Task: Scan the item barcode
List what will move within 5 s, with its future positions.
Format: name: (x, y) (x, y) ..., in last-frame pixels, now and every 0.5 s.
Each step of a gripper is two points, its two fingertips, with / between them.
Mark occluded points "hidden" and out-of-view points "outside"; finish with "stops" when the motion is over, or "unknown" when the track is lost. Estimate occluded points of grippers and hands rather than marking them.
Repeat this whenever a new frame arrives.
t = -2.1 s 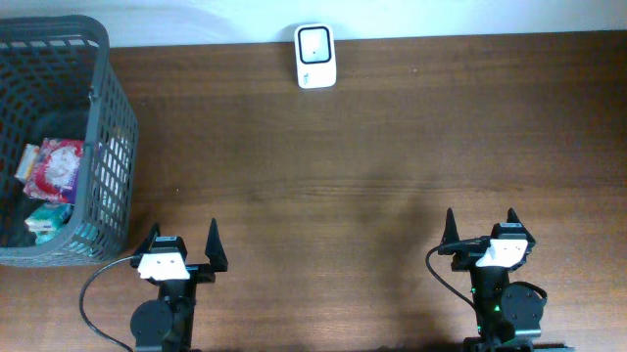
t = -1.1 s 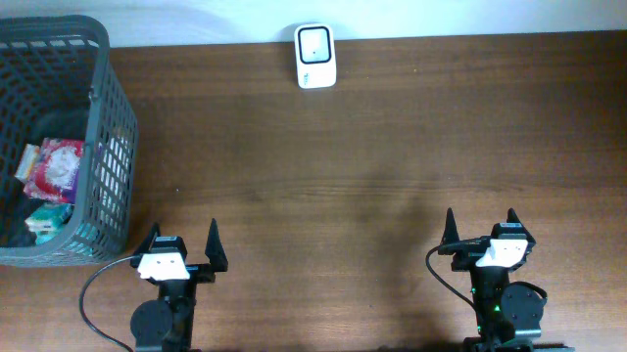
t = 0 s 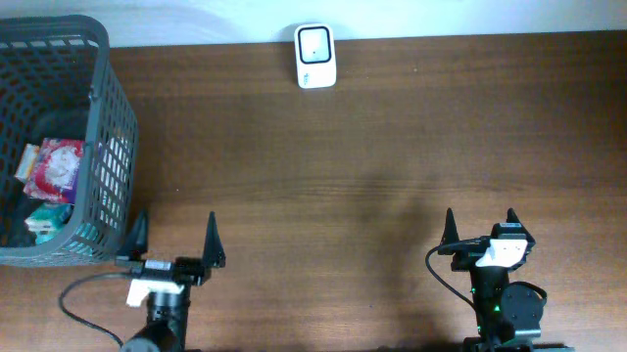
red and purple soft package: (55, 171) (55, 171) (55, 171) hidden (55, 171) (55, 171) (55, 171) (55, 171) (32, 113) (127, 48) (324, 104)
small orange tissue pack: (31, 164) (31, 164) (31, 164) hidden hidden (31, 164) hidden hidden hidden (51, 169) (51, 169)
robot's left gripper: (144, 208)/(206, 212) (115, 210)/(191, 218) (145, 116)/(215, 138) (95, 57)/(159, 53) outside/(58, 36) outside/(31, 105) (37, 155)/(73, 122) (64, 170)/(95, 148) (45, 118)/(45, 118) outside (359, 97)/(359, 97)

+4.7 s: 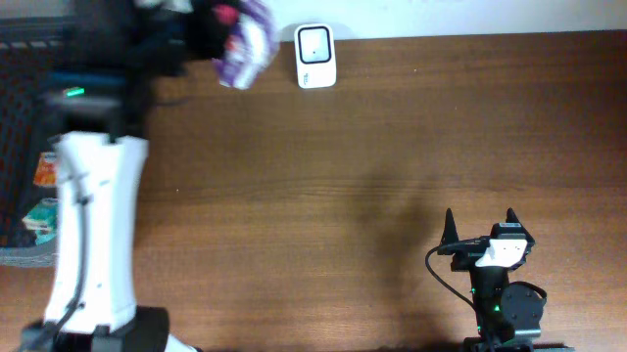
red and purple soft package: (244, 42) (377, 145) (399, 154) stops
white tube with gold cap: hidden hidden hidden hidden hidden hidden hidden hidden (7, 66) (138, 104) (268, 142)
robot's left gripper: (253, 12)/(253, 12) (385, 131)/(394, 132) (341, 86)/(383, 86) (1, 82)/(55, 53) (52, 171)/(100, 157) (73, 192)/(110, 175) (94, 199)/(115, 189) (92, 178)/(95, 176) outside (146, 36)/(148, 34) (293, 125)/(295, 125)

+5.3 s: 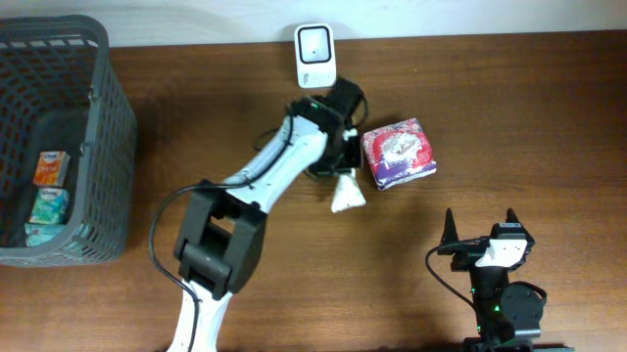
white tube with gold cap: (347, 164) (348, 158) (350, 152) stops
mint green pouch: (51, 235) (51, 235) (51, 235) (51, 235) (51, 235) hidden (51, 235) (51, 235) (51, 235) (54, 159) (70, 46)
robot's left gripper: (346, 170)/(348, 170) (351, 175)/(353, 174) (371, 160)/(372, 160) (350, 158)/(361, 156) (316, 86)/(354, 85) (24, 63)/(82, 22) (10, 180)/(49, 138) (54, 231)/(87, 196) (65, 240)/(74, 230) (24, 160)/(24, 159) (93, 37)/(94, 37)

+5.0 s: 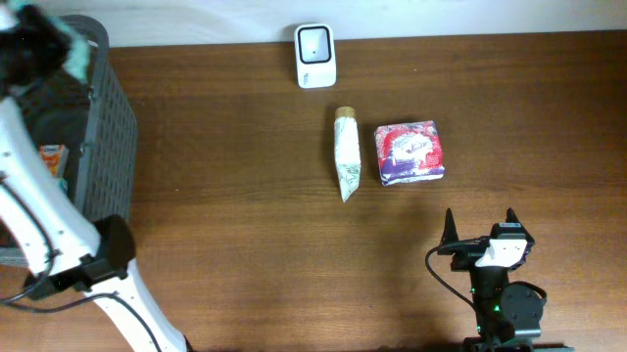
mint green pouch: (59, 41) (231, 117) (300, 155) (308, 159) stops
small teal tissue pack: (50, 197) (50, 197) (50, 197) (50, 197) (50, 197) (50, 197) (49, 197) (48, 198) hidden (181, 52) (223, 102)
robot's left gripper: (76, 39)/(76, 39) (265, 109)/(265, 109) (289, 153)/(305, 158) (231, 55)/(284, 63) outside/(50, 68) (39, 177)/(85, 168) (47, 196)/(81, 192) (54, 201)/(54, 201) outside (222, 70)/(222, 70) (272, 150)/(272, 150)

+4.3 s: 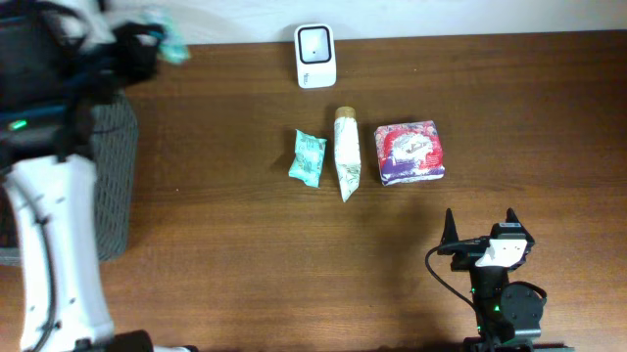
small teal tissue pack: (167, 35) (209, 85) (251, 135) (268, 155) stops
small orange tissue pack: hidden hidden (51, 162) (51, 162) (51, 162) (51, 162) (63, 122) (78, 72) (132, 52) (221, 110) (231, 144)
robot's left gripper: (176, 35)/(176, 35) (264, 133)/(264, 133) (262, 149)/(267, 149) (191, 30)/(224, 26) outside/(34, 62) (37, 153)/(77, 151) (47, 167)/(75, 167) (34, 130)/(34, 130) (156, 54)/(156, 54) (231, 138)/(231, 138) (219, 157)/(250, 157)

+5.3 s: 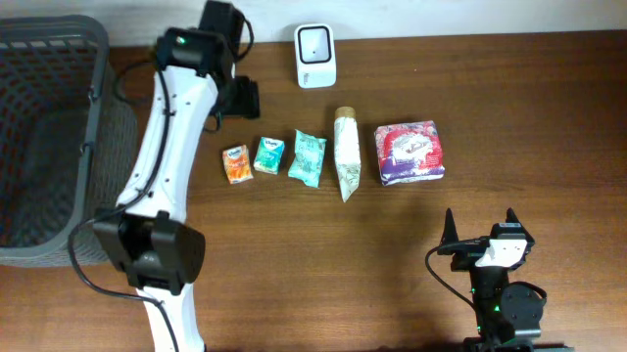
red and purple soft package: (409, 153) (409, 153) (409, 153) (409, 153) (409, 153) (409, 154) (407, 157) (407, 163) (413, 165) (414, 162) (399, 138)
robot's left gripper: (201, 114)/(246, 112) (169, 95)/(226, 87) stops
robot's right gripper: (452, 211)/(504, 211) (452, 211)/(504, 211) (444, 209)/(497, 203) (472, 249)/(555, 217) (427, 125)/(473, 105) (436, 144)/(462, 153) (416, 168)/(416, 168) (480, 153)/(480, 153) (421, 173)/(452, 168) (421, 127)/(468, 130) (428, 155)/(449, 163)

